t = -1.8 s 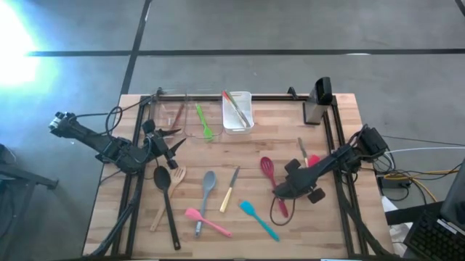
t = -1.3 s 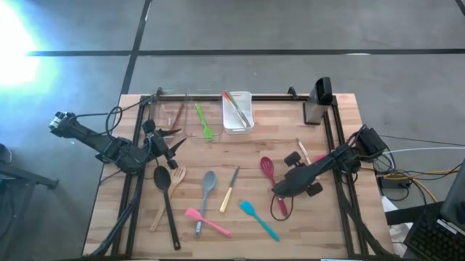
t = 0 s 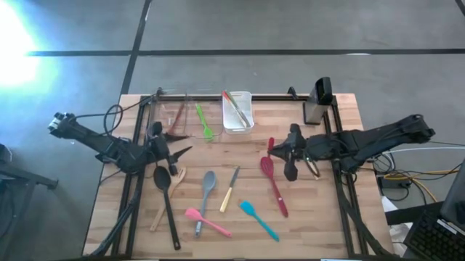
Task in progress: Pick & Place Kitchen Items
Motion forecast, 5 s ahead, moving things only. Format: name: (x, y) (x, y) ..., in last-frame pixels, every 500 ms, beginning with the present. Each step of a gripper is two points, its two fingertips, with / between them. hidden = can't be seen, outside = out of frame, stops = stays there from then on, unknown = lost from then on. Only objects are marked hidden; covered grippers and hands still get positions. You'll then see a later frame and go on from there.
small red spatula: (270, 150) (256, 154) (249, 155) (248, 155) (249, 154) (241, 143) (220, 96) (212, 104) (203, 112) stops
robot's left gripper: (188, 137)/(192, 146) (219, 142)/(219, 151) (246, 148)/(243, 157) (253, 147)/(250, 156) (252, 149)/(251, 151) (246, 134)/(246, 135) (221, 81)/(222, 82) (204, 83)/(205, 83) (200, 95)/(201, 95) (200, 100)/(201, 100) (201, 98)/(205, 98)
robot's right gripper: (268, 152)/(268, 152) (254, 154)/(254, 154) (246, 155)/(246, 155) (246, 155)/(246, 155) (246, 155)/(246, 154) (265, 148)/(267, 142) (270, 153)/(273, 148) stops

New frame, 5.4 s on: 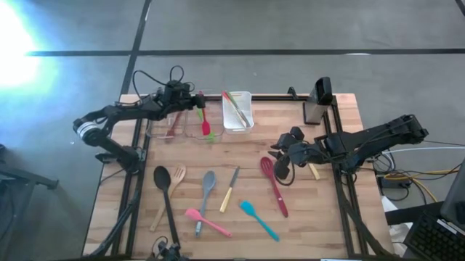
dark red slotted spoon: (274, 183) (274, 183) (274, 183) (274, 183) (274, 183) (274, 183) (274, 183) (274, 183) (273, 184) (269, 180) (258, 171)
robot's left gripper: (201, 99)/(207, 99) (198, 94)/(204, 94) (190, 85)/(192, 88) (186, 105)/(184, 114) (189, 133)/(184, 144) (192, 134)/(191, 144) (197, 135)/(196, 145) (199, 134)/(198, 144) (199, 134)/(198, 144) (199, 135)/(199, 145) (200, 139)/(199, 148)
robot's right gripper: (268, 152)/(271, 148) (268, 153)/(271, 148) (268, 152)/(270, 148) (267, 151)/(270, 146) (268, 150)/(270, 147) (273, 157)/(275, 154) (273, 168)/(276, 167) (270, 183)/(275, 179) (270, 187)/(276, 182) (271, 183)/(272, 182) (257, 173)/(257, 172)

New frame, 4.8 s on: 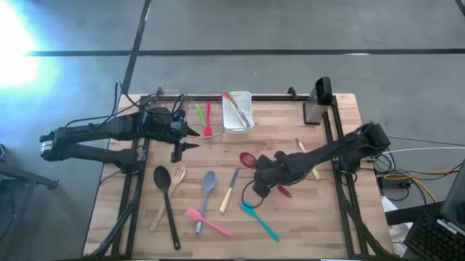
dark red slotted spoon: (263, 173) (251, 169) (240, 165) (228, 162) (229, 165) (228, 167) (223, 168) (221, 169) (220, 170) (217, 156) (194, 117)
robot's left gripper: (199, 135)/(199, 145) (207, 150)/(204, 159) (223, 146)/(218, 149) (236, 148)/(234, 144) (244, 153)/(243, 149) (243, 160)/(243, 156) (244, 162)/(244, 158) (244, 160)/(244, 159) (242, 161)/(242, 160) (236, 144)/(234, 144) (203, 101)/(205, 103)
robot's right gripper: (262, 175)/(263, 174) (248, 162)/(248, 161) (234, 158)/(234, 156) (232, 159)/(231, 158) (232, 161)/(231, 160) (230, 166)/(229, 164) (222, 168)/(222, 167) (222, 169)/(221, 168) (231, 167)/(229, 157) (262, 160)/(264, 150) (275, 153)/(279, 146)

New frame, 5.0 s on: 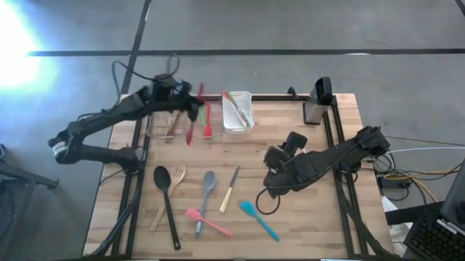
dark red slotted spoon: (194, 117) (171, 100) (169, 107) (169, 110) (170, 113) (171, 115) stops
robot's left gripper: (203, 101)/(205, 103) (175, 84)/(178, 85) (173, 91)/(176, 92) (171, 98)/(174, 99) (171, 103)/(174, 104) (174, 104)/(177, 105) (169, 101)/(178, 105) (172, 94)/(181, 97) (183, 110)/(187, 115) (185, 126)/(189, 136) (188, 156)/(190, 170)
robot's right gripper: (275, 153)/(279, 146) (277, 149)/(281, 142) (277, 147)/(281, 141) (277, 147)/(281, 141) (277, 147)/(281, 142) (277, 147)/(280, 142) (277, 147)/(280, 142) (277, 147)/(280, 141) (277, 146)/(280, 141) (276, 150)/(279, 146) (260, 173)/(261, 169)

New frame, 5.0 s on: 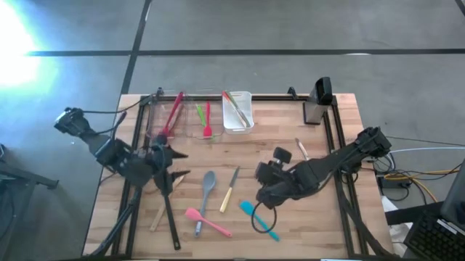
robot's left gripper: (188, 156)/(190, 170) (182, 162)/(183, 176) (177, 165)/(178, 178) (169, 160)/(170, 173) (167, 159)/(168, 172) (166, 158)/(167, 172) (166, 158)/(167, 172) (186, 184)/(184, 197) (201, 210)/(195, 223) (207, 217)/(201, 229) (210, 213)/(206, 225)
robot's right gripper: (260, 173)/(261, 169) (237, 192)/(238, 186) (229, 208)/(229, 202) (212, 221)/(213, 214) (208, 228)/(210, 219) (210, 226)/(212, 218) (211, 227)/(213, 219) (242, 212)/(244, 206) (256, 201)/(260, 196) (260, 200)/(263, 196) (261, 201)/(264, 196)

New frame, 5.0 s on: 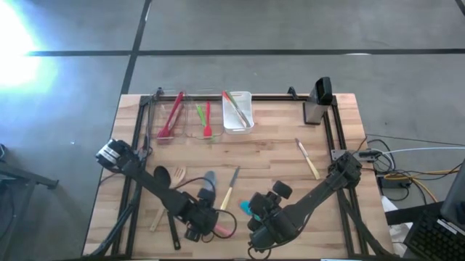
pink spatula: (208, 222) (208, 222) (207, 218) (204, 190) (198, 117) (201, 89) (205, 101) (200, 111) (200, 115) (201, 117) (203, 120)
robot's left gripper: (210, 213)/(206, 225) (209, 215)/(206, 224) (208, 220)/(208, 221) (208, 189)/(208, 191) (199, 115)/(200, 116) (204, 92)/(205, 92) (207, 100)/(208, 101) (200, 111)/(201, 111) (201, 115)/(202, 115) (203, 113)/(207, 114) (198, 112)/(202, 113)
robot's right gripper: (261, 201)/(264, 196) (261, 200)/(264, 196) (261, 200)/(264, 196) (262, 199)/(264, 196) (260, 197)/(263, 194) (261, 196)/(263, 193) (268, 198)/(271, 194) stops

